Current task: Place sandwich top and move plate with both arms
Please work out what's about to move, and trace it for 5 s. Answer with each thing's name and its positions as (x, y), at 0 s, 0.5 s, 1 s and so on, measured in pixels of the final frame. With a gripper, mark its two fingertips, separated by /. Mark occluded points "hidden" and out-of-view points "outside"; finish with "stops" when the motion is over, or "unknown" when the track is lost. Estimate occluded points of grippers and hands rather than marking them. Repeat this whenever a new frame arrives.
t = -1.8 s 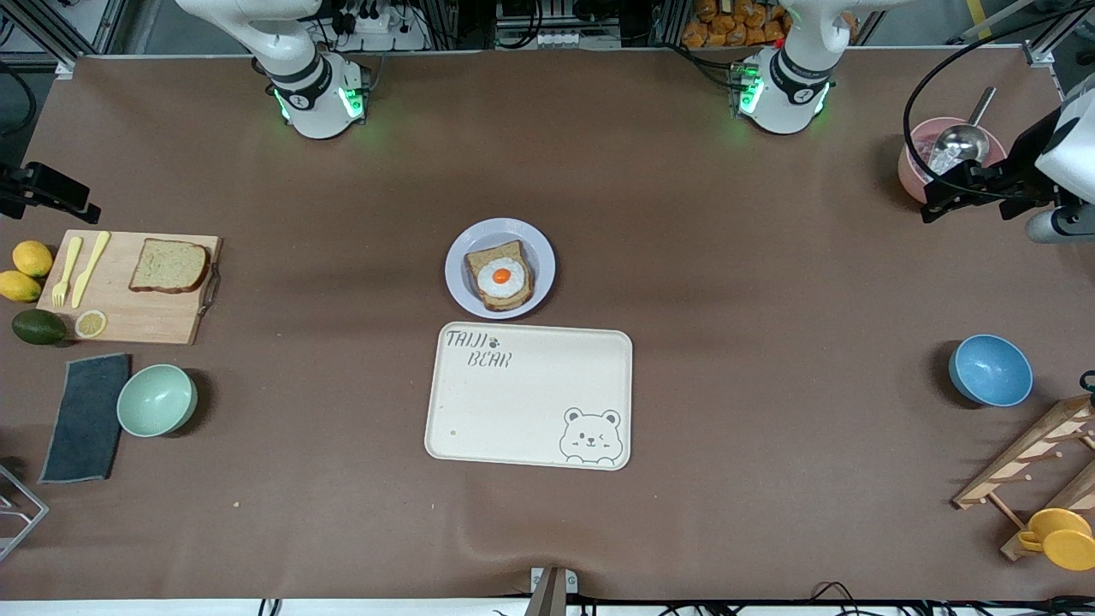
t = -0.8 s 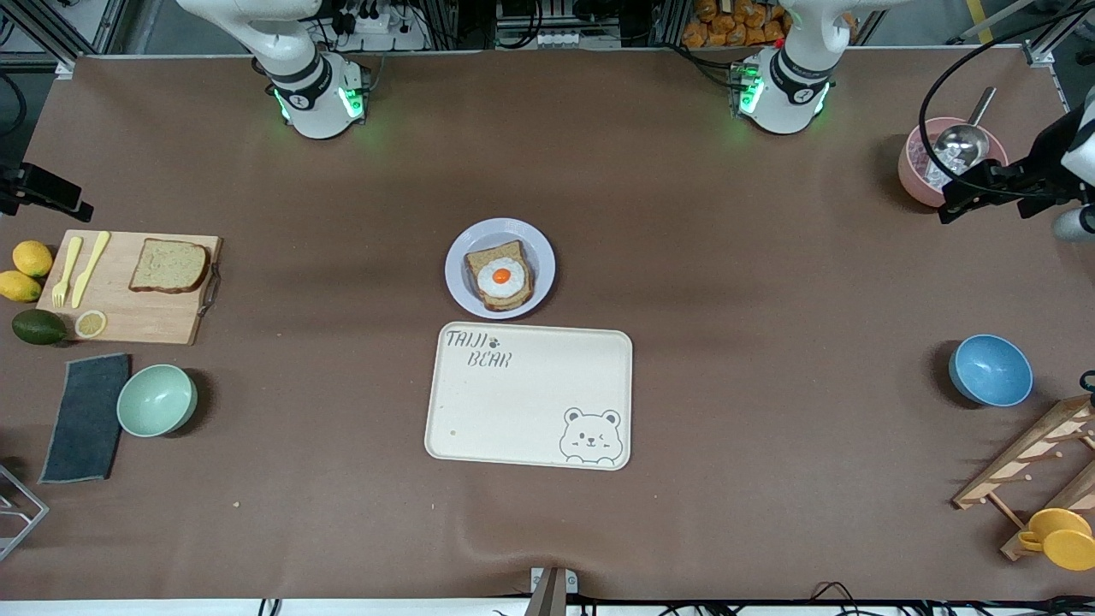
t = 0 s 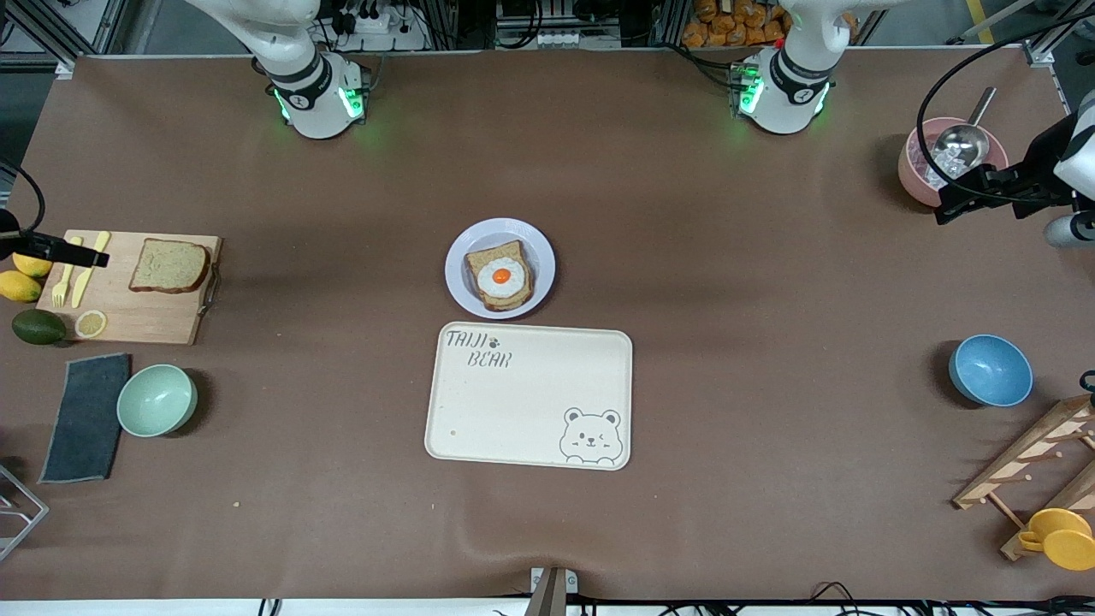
plain bread slice: (169, 265) (169, 265) (169, 265) (169, 265) (169, 265) (169, 265) (169, 265) (169, 265) (167, 267) (160, 277) (154, 287)
robot's right gripper: (54, 247)/(104, 261) (69, 258)/(113, 267) (78, 257)/(119, 260) (99, 263)/(137, 262) (108, 263)/(145, 261) (118, 260)/(153, 258) (131, 260)/(155, 258) (142, 260)/(151, 259) (136, 262)/(138, 261) (116, 265)/(118, 264) (117, 279)/(120, 278)

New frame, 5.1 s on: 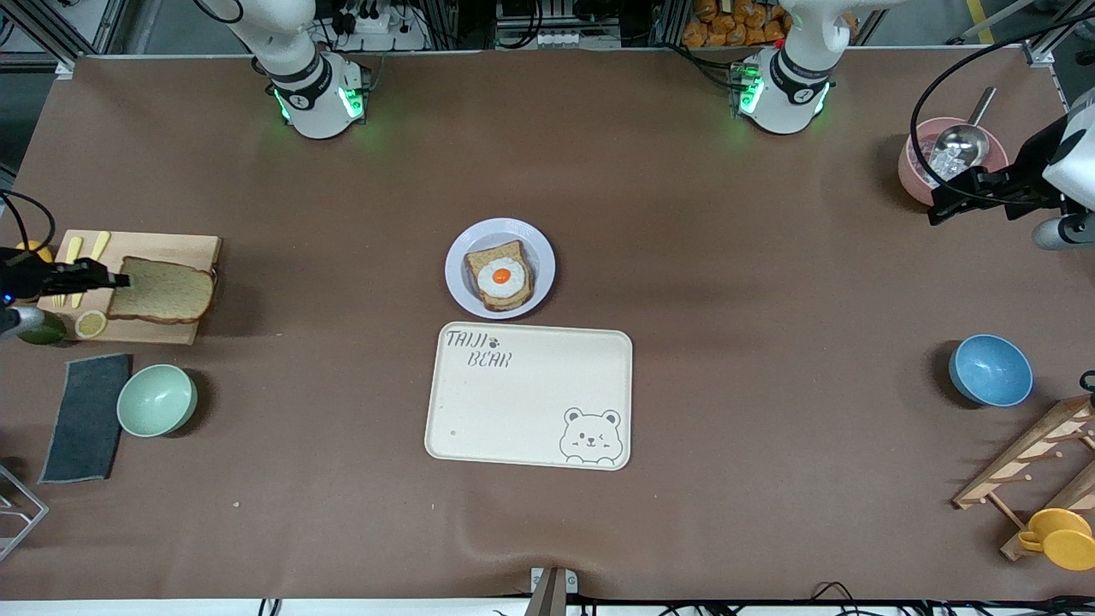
plain bread slice: (161, 291) (288, 304) (423, 279) (446, 273) (470, 266) (489, 263) (492, 271) stops
robot's left gripper: (933, 219)/(1004, 213) (933, 220)/(1003, 214) (930, 221)/(1000, 215) (929, 221)/(999, 216) (920, 222)/(988, 218) (874, 249)/(929, 247) (794, 270)/(839, 268) (749, 271)/(785, 264) (725, 274)/(755, 261) (703, 270)/(731, 257) (678, 264)/(695, 259)
robot's right gripper: (125, 283)/(127, 282) (242, 308)/(244, 305) (390, 293)/(392, 290) (460, 287)/(459, 283) (499, 264)/(498, 261) (481, 282)/(479, 279) (482, 286)/(480, 283) (486, 293)/(484, 289) (498, 308)/(480, 275) (493, 312)/(471, 269) (410, 351)/(395, 303)

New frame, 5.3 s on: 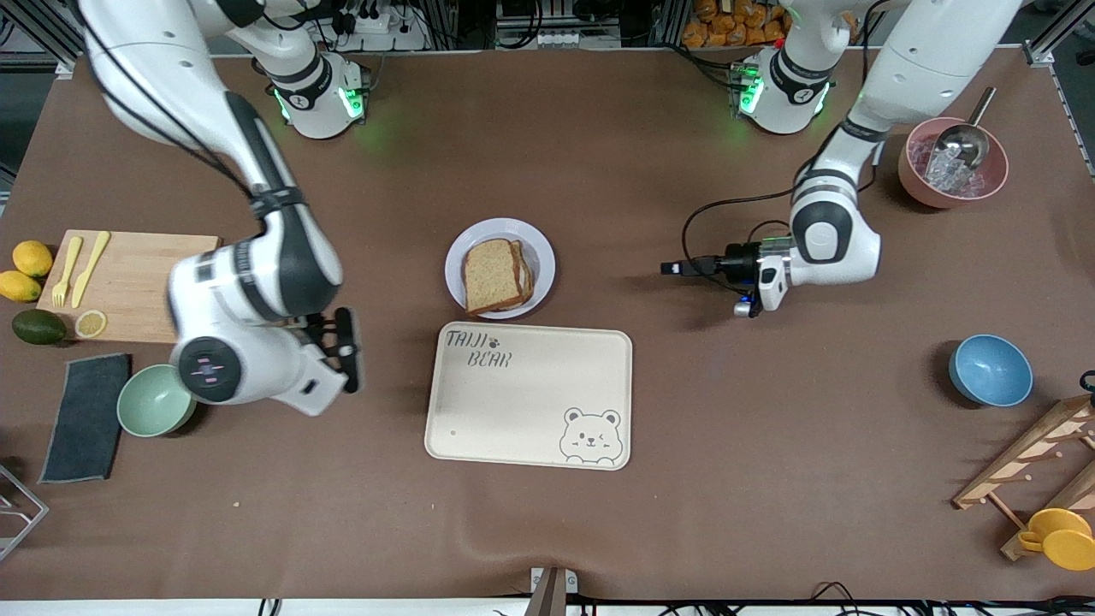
robot's left gripper: (660, 270)/(673, 267) (624, 270)/(638, 272) (600, 268)/(611, 276) (575, 269)/(584, 279) (553, 266)/(562, 276) (543, 266)/(551, 278) (539, 267)/(546, 278) stops
robot's right gripper: (329, 377)/(324, 325) (234, 401)/(255, 349) (175, 375)/(222, 335) (108, 301)/(174, 281) (98, 245)/(165, 239) (68, 225)/(139, 221) (43, 210)/(116, 214) (60, 212)/(131, 213) (55, 218)/(124, 220) (32, 212)/(102, 212) (35, 208)/(106, 207)

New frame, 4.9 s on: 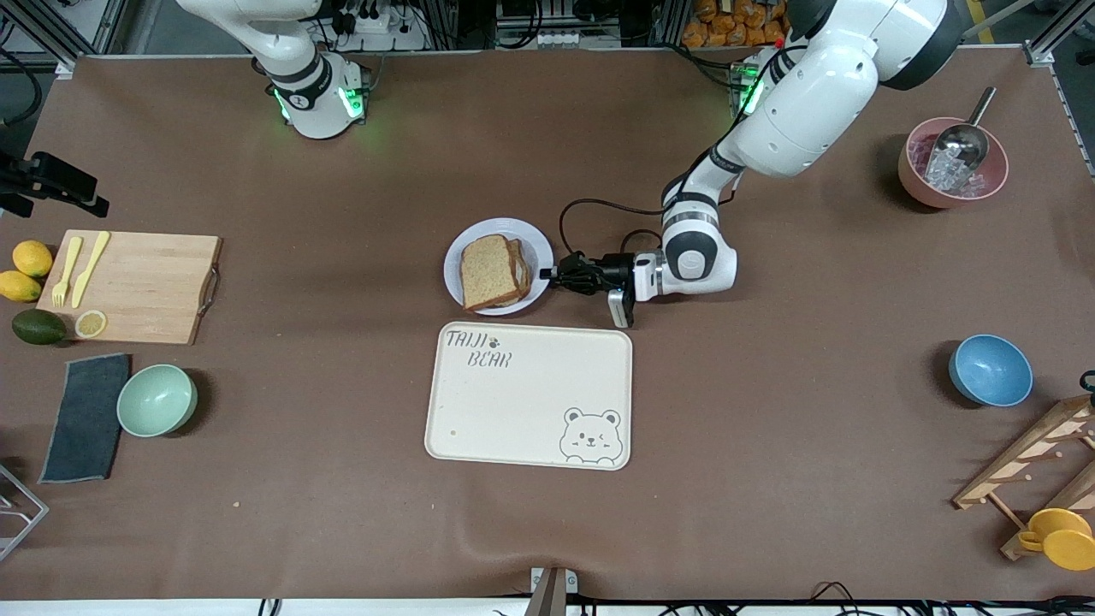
plain bread slice: (488, 272) (487, 272) (482, 274) (486, 280) (494, 298) (510, 332) (540, 363) (551, 377) (555, 385) (558, 393) (558, 394)
round white plate: (498, 267) (497, 267) (491, 269) (491, 273) (497, 288) (512, 321) (540, 349) (552, 362) (557, 370) (561, 378) (561, 378)
bread slice with fried egg: (496, 272) (496, 272) (491, 274) (492, 279) (500, 295) (517, 328) (545, 357) (557, 370) (561, 377) stops
robot's left gripper: (540, 275)/(541, 276) (540, 275)/(541, 276) (535, 276)/(536, 277) (535, 274)/(535, 275) (548, 292)/(548, 293) (563, 323)/(563, 323) (596, 353)/(597, 354) (610, 373)/(610, 374) (607, 378)/(607, 378) (610, 378)/(612, 381) (622, 381)/(624, 383)

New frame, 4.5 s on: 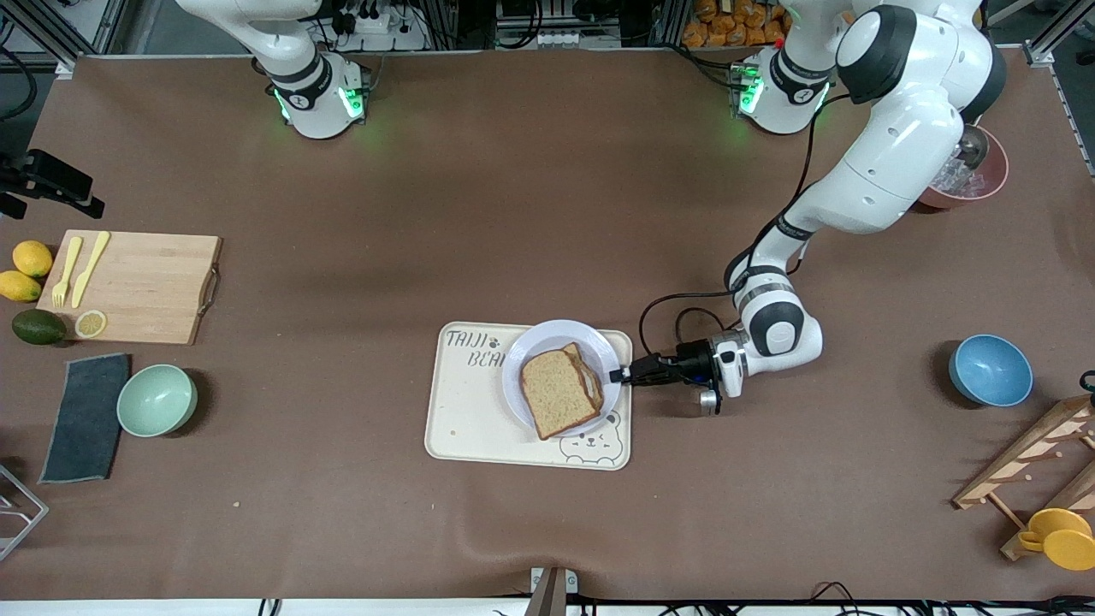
robot's left gripper: (611, 378)/(612, 381) (624, 381)/(625, 383) (660, 384)/(661, 385) (740, 382)/(742, 382) (798, 351)/(803, 351) (854, 302)/(869, 302) (903, 278)/(970, 275) (923, 272)/(995, 267) (955, 230)/(1034, 222) (967, 217)/(1044, 208) (961, 222)/(1037, 212)

